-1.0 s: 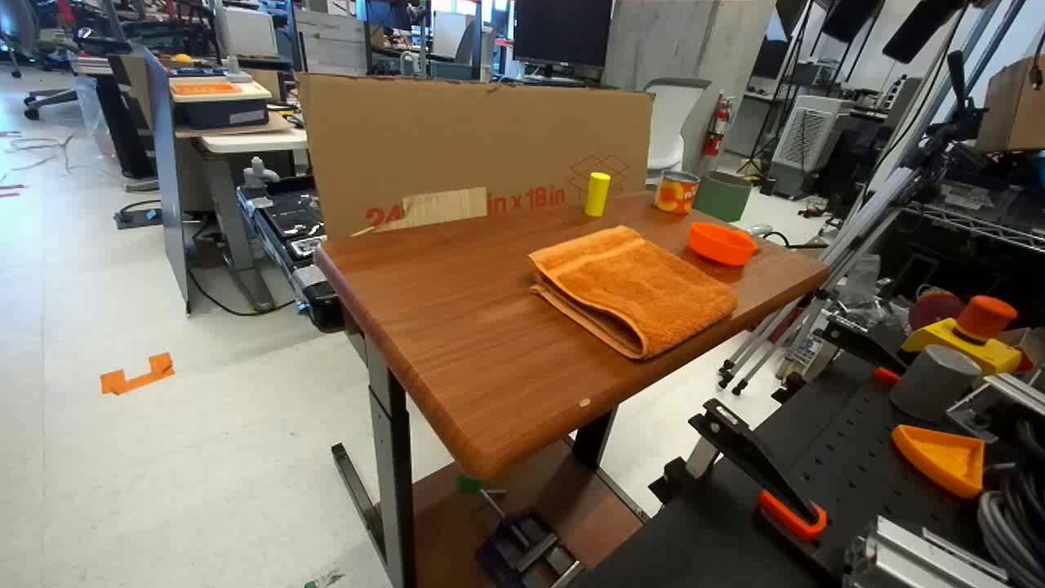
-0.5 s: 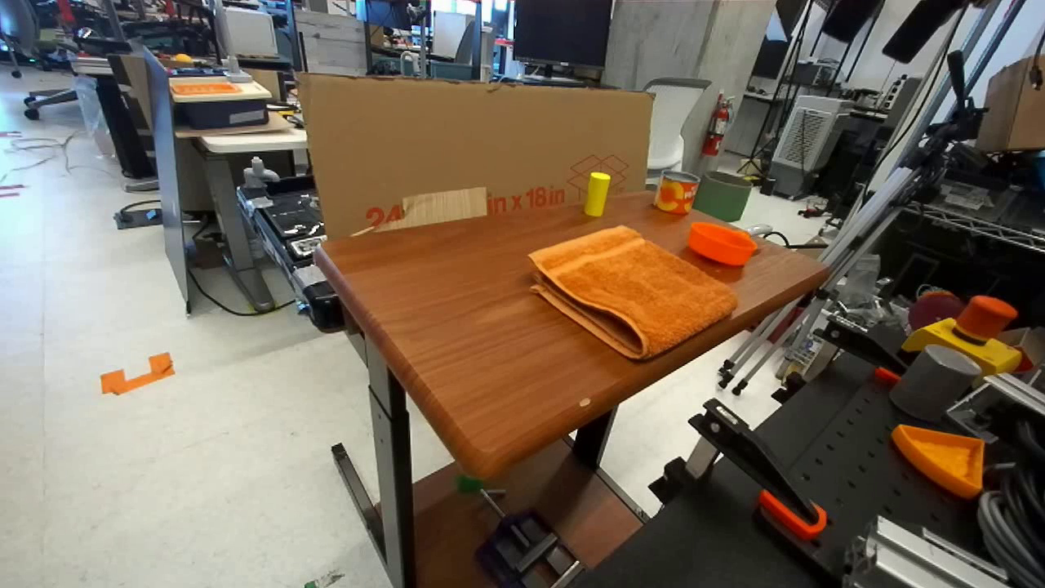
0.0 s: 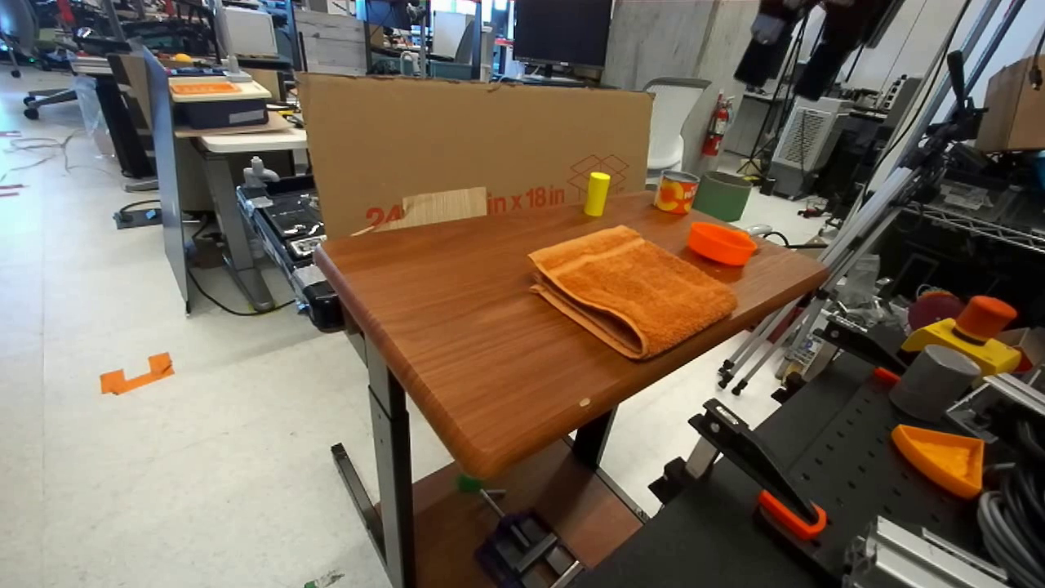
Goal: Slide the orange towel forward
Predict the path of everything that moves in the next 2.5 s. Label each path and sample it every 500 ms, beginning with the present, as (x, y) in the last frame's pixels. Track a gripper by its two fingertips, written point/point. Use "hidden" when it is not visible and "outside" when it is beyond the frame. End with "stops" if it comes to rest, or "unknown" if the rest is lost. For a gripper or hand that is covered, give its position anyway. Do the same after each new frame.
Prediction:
orange towel: (632, 289) (632, 289) (625, 284) (511, 255) (467, 242) (458, 254)
gripper: (806, 94)/(753, 84) (698, 213)/(643, 220) (658, 289)/(603, 307) (545, 260)/(484, 271) (507, 253)/(445, 262) (483, 225)/(412, 229)

